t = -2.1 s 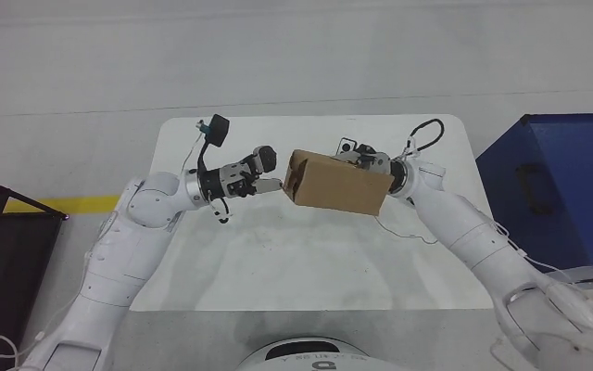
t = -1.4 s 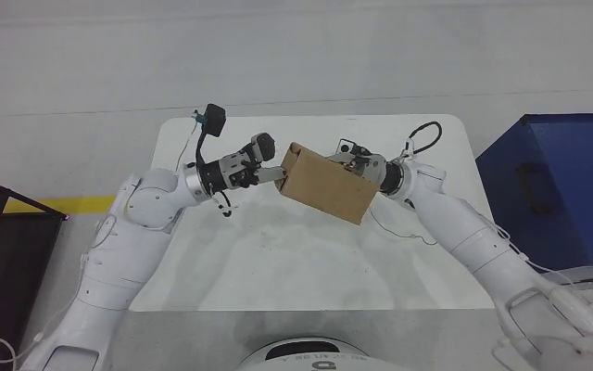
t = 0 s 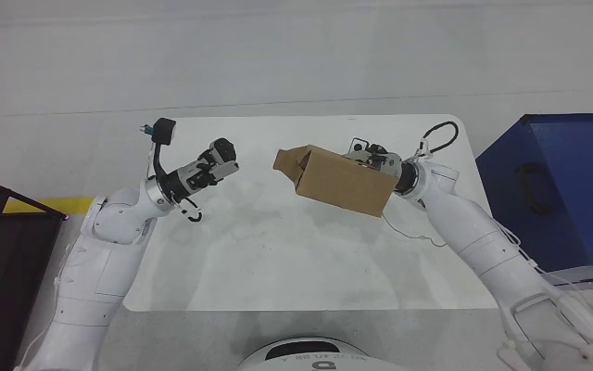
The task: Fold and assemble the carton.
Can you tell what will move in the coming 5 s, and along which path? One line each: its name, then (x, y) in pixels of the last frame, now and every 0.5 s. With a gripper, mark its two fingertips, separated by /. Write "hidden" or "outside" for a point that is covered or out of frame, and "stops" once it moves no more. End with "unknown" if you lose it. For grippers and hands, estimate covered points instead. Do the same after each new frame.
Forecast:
brown cardboard carton: (339, 179) (337, 175) (333, 170) (322, 160) (325, 159) (329, 162) (336, 182) (327, 180) stops
robot's left gripper: (232, 145)/(237, 166) (232, 145)/(237, 166) (218, 127)/(226, 143) (230, 125)/(240, 144) (265, 146)/(276, 177) (252, 140)/(261, 168) (253, 143)/(257, 169) (271, 147)/(273, 178) (270, 147)/(271, 178) (267, 140)/(276, 173) (269, 137)/(283, 172)
robot's right gripper: (342, 156)/(341, 156) (341, 156)/(341, 157) (332, 142)/(331, 143) (321, 137)/(321, 138) (321, 137)/(321, 138) (333, 136)/(333, 137) (335, 157)/(334, 157) (322, 154)/(322, 155) (318, 153)/(318, 154) stops

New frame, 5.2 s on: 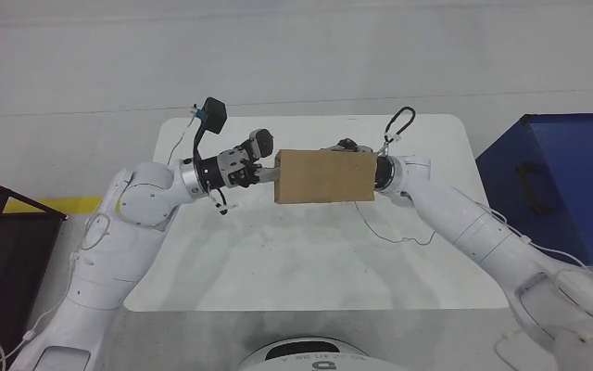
brown cardboard carton: (325, 176) (325, 172) (325, 168) (320, 173) (316, 178) (316, 179) (322, 173) (330, 167) (338, 162) (345, 159) (351, 168)
robot's left gripper: (272, 137)/(287, 174) (268, 133)/(280, 169) (230, 132)/(235, 164) (258, 141)/(264, 177) (272, 142)/(280, 179) (266, 139)/(267, 174) (248, 140)/(247, 172) (229, 128)/(231, 156) (206, 126)/(207, 150) stops
robot's right gripper: (313, 152)/(312, 152) (312, 151)/(312, 152) (319, 145)/(319, 146) (312, 149)/(311, 149) (303, 157)/(303, 158) (308, 155)/(308, 156) (314, 149)/(314, 149) (309, 154)/(309, 155) (326, 152)/(326, 152) (362, 145)/(361, 146) (385, 182)/(385, 183)

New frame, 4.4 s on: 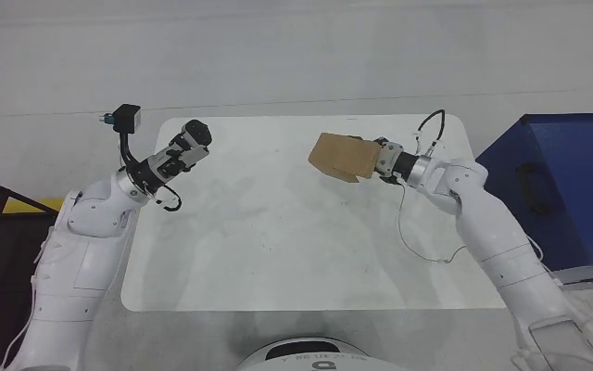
brown cardboard carton: (344, 158) (350, 166) (357, 174) (360, 179) (360, 179) (360, 179) (350, 182) (339, 185) (328, 187) stops
robot's right gripper: (349, 143)/(349, 143) (386, 177)/(386, 178) (390, 151)/(363, 179) (417, 98)/(384, 150) (429, 86)/(399, 136) (440, 108)/(432, 132) (372, 156)/(396, 151) (333, 178)/(355, 174) (374, 164)/(389, 169) (359, 173)/(373, 179) (339, 184)/(360, 189)

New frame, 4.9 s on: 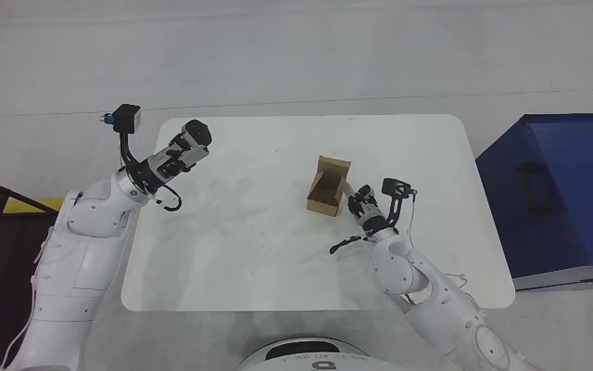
brown cardboard carton: (328, 187) (330, 186) (332, 185) (348, 179) (357, 178) (353, 181) (353, 181) (353, 181) (353, 181) (351, 181) (348, 180)
robot's left gripper: (206, 126)/(207, 150) (206, 126)/(207, 150) (206, 126)/(207, 150) (206, 126)/(207, 150) (206, 126)/(207, 150) (206, 126)/(207, 150) (265, 157)/(301, 164) (287, 163)/(328, 166) (293, 175)/(329, 180) (310, 171)/(346, 180) (333, 174)/(335, 174)
robot's right gripper: (341, 183)/(361, 189) (334, 183)/(355, 189) (338, 183)/(341, 184) (368, 165)/(368, 165) (359, 171)/(390, 171) (373, 169)/(398, 171) (378, 184)/(383, 178) (368, 185)/(378, 180) (363, 169)/(378, 174) (361, 172)/(376, 176) (359, 177)/(373, 178)

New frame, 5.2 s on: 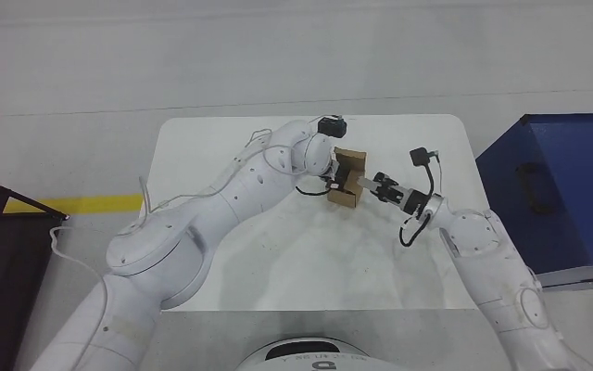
brown cardboard carton: (347, 180) (345, 179) (345, 178) (345, 179) (345, 181) (342, 185) (341, 185) (327, 185) (316, 185) stops
robot's left gripper: (335, 174)/(335, 174) (315, 166)/(344, 173) (286, 147)/(330, 146) (295, 126)/(344, 123) (313, 138)/(358, 152) (316, 150)/(349, 170) (322, 145)/(360, 168) (300, 144)/(339, 161) (265, 151)/(303, 166) (251, 167)/(285, 189) (255, 166)/(291, 185)
robot's right gripper: (358, 181)/(372, 179) (358, 186)/(371, 181) (355, 187)/(368, 181) (354, 187)/(370, 180) (354, 189)/(371, 181) (352, 188)/(369, 181) (357, 186)/(372, 179) (338, 177)/(357, 177) (332, 214)/(339, 202) (326, 167)/(342, 166) (318, 171)/(335, 171)

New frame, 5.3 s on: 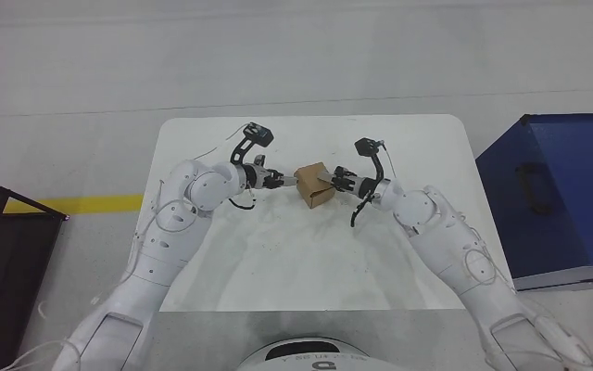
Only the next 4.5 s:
robot's right gripper: (316, 174)/(334, 174) (318, 174)/(332, 176) (319, 173)/(332, 175) (317, 176)/(329, 178) (314, 179)/(330, 179) (312, 182)/(331, 181) (309, 187)/(333, 182) (317, 176)/(335, 178) stops

